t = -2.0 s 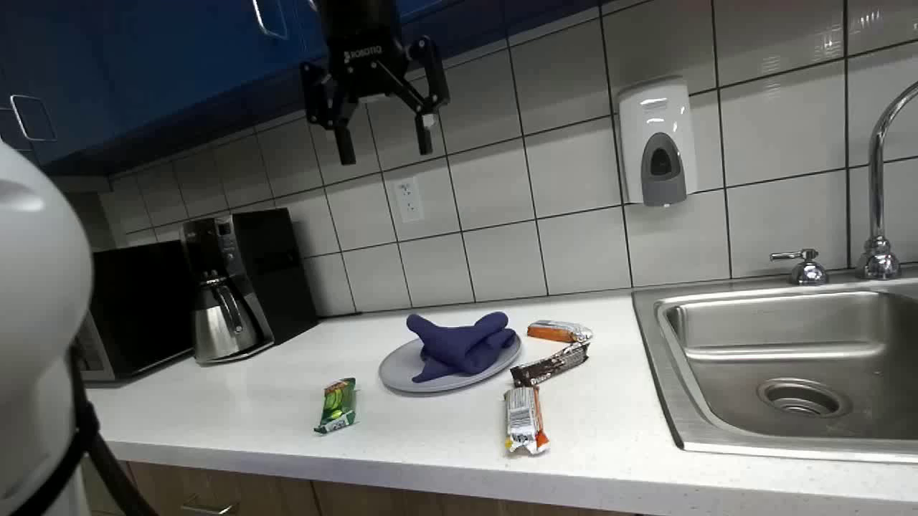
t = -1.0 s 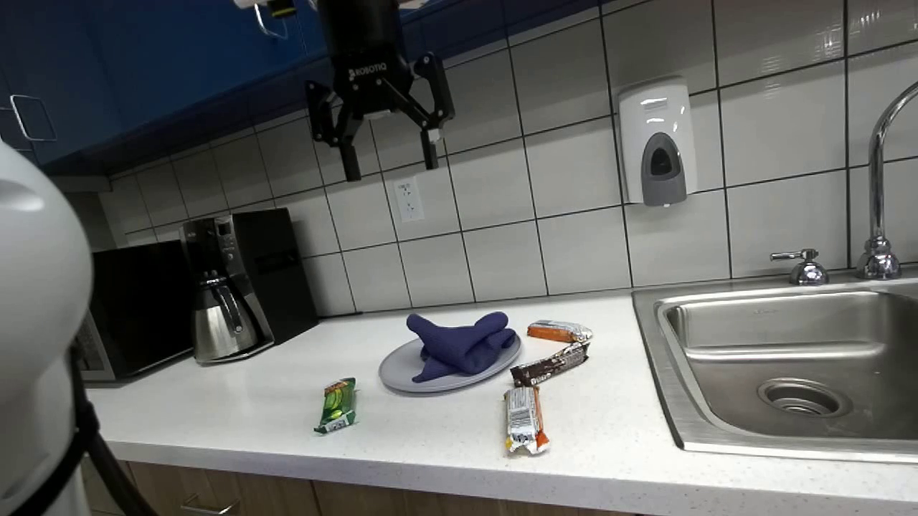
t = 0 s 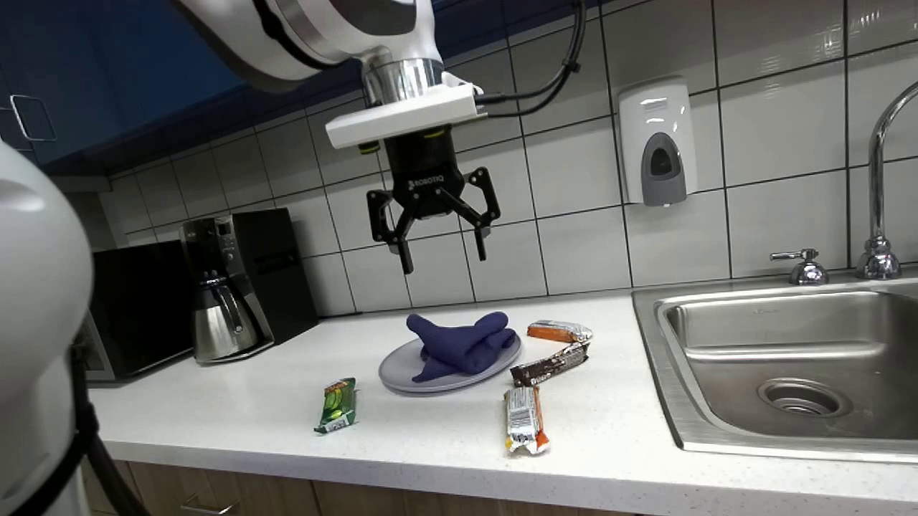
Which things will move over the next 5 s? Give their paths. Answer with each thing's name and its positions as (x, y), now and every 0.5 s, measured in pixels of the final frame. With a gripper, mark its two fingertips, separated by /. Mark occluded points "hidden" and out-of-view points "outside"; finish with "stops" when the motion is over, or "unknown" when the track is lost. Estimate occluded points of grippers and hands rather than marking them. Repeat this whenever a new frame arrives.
gripper: (482, 259)/(413, 272) (489, 293)/(424, 308) (491, 301)/(434, 319) (485, 312)/(435, 332) (481, 322)/(435, 342) (479, 330)/(435, 350) (485, 335)/(441, 355) (486, 338)/(450, 354) (477, 349)/(466, 353) (475, 349)/(472, 350) (470, 313)/(467, 315)

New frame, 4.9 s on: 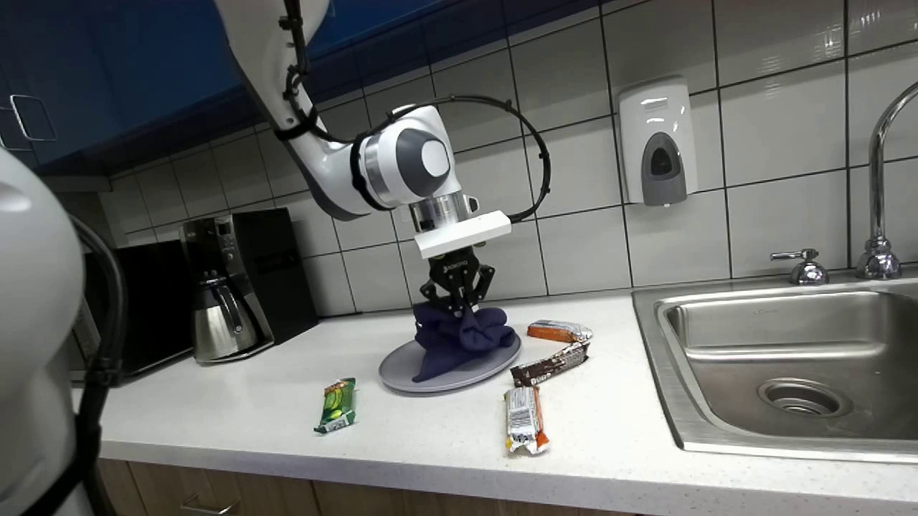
dark blue cloth: (460, 337) (455, 306) (435, 295) (410, 298) (400, 315) (400, 324) stops
gripper: (472, 327)/(469, 328) (462, 285)/(459, 286) (441, 276)/(439, 277) (417, 280)/(414, 281) (407, 299)/(404, 300) (410, 315)/(407, 316) (411, 318)/(408, 319) (420, 305)/(397, 312) (437, 287)/(396, 297) (454, 282)/(410, 292) (453, 283)/(410, 293)

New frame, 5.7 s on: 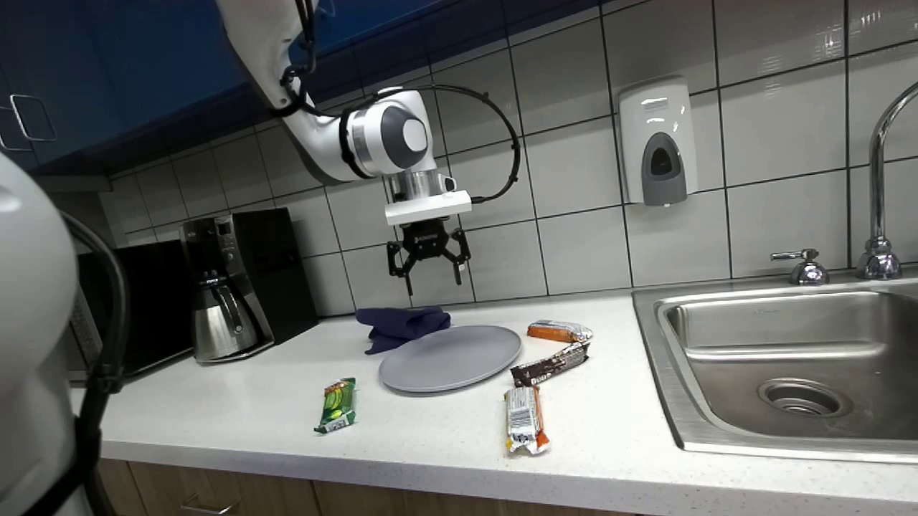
orange and white snack bar: (559, 331) (559, 331) (559, 331) (559, 331) (559, 331) (559, 331) (559, 331) (559, 331) (561, 331) (561, 329) (549, 311)
gripper: (457, 283)/(413, 294) (483, 280)/(440, 292) (514, 285)/(471, 298) (536, 294)/(495, 308) (559, 298)/(519, 313) (574, 309)/(535, 323) (578, 316)/(541, 330) (575, 319)/(539, 333) (567, 328)/(547, 336) (566, 327)/(550, 334) (557, 309)/(541, 316)

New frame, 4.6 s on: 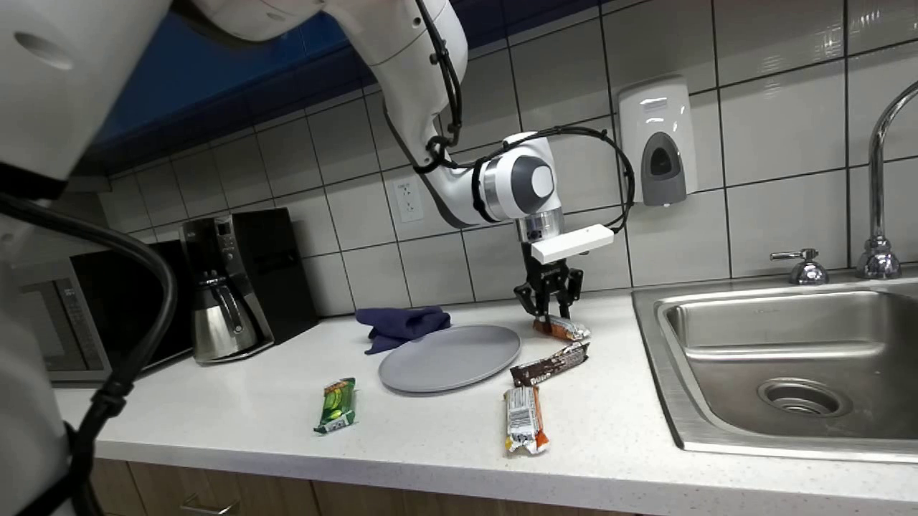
orange and white snack bar: (561, 328) (547, 307) (523, 306) (498, 310) (477, 318) (474, 328) (475, 337) stops
gripper: (565, 326)/(549, 333) (553, 304)/(538, 311) (531, 299)/(517, 306) (505, 307)/(490, 314) (478, 315)/(464, 321) (477, 326)/(462, 332) (483, 330)/(461, 339) (489, 315)/(453, 328) (496, 299)/(457, 313) (509, 293)/(465, 305) (509, 293)/(464, 304)

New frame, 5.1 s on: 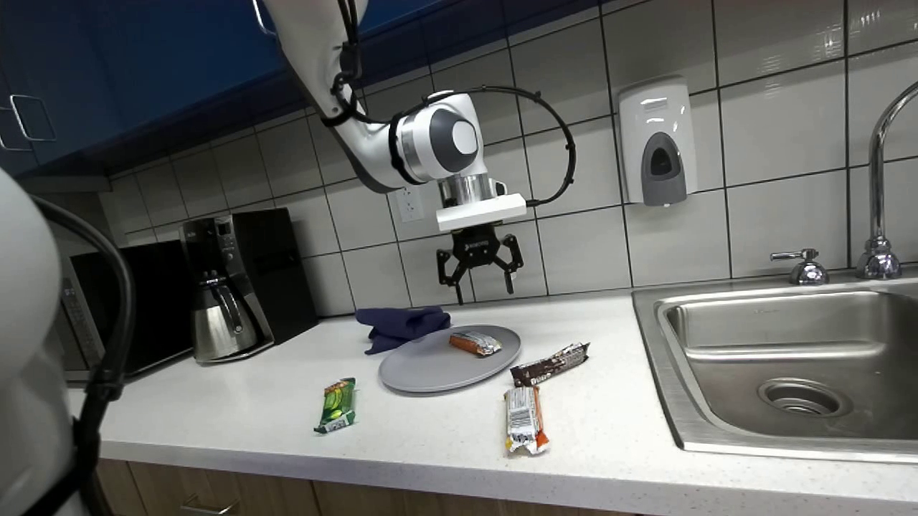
gripper: (509, 293)/(464, 304) (518, 293)/(472, 305) (527, 294)/(481, 307) (534, 299)/(489, 311) (535, 303)/(491, 314) (535, 303)/(490, 314) (535, 309)/(490, 320) (542, 313)/(499, 321) (559, 321)/(514, 328) (572, 336)/(527, 341) (573, 356)/(529, 356)

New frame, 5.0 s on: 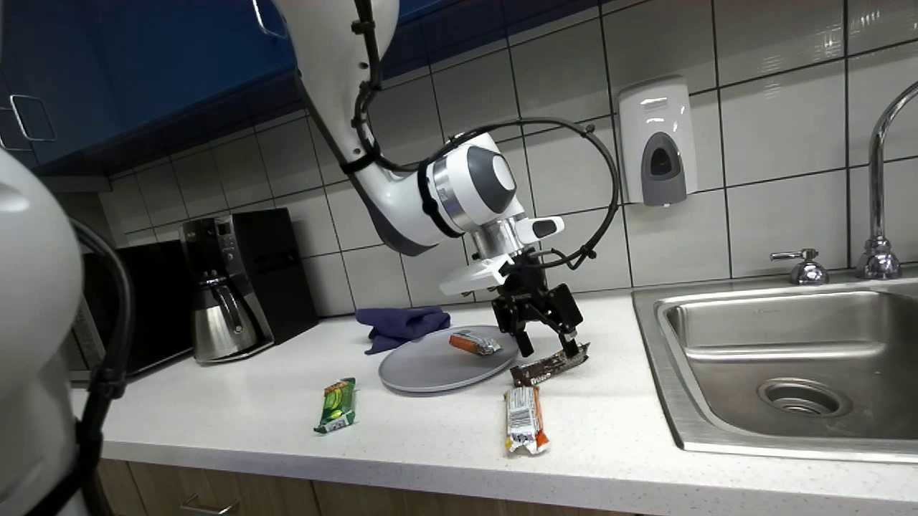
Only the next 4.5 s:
dark brown snack bar: (549, 365) (550, 366) (554, 367) (533, 358) (512, 348) (491, 340) (482, 348) (480, 357) (475, 363) (473, 363)
gripper: (573, 356)/(529, 356) (579, 363)/(536, 362) (568, 368)/(549, 368) (556, 358)/(545, 359) (532, 337)/(523, 338) (501, 339)/(492, 340) (490, 346)/(481, 347) (490, 357)/(482, 358) (496, 351)/(467, 356) (495, 330)/(453, 338)

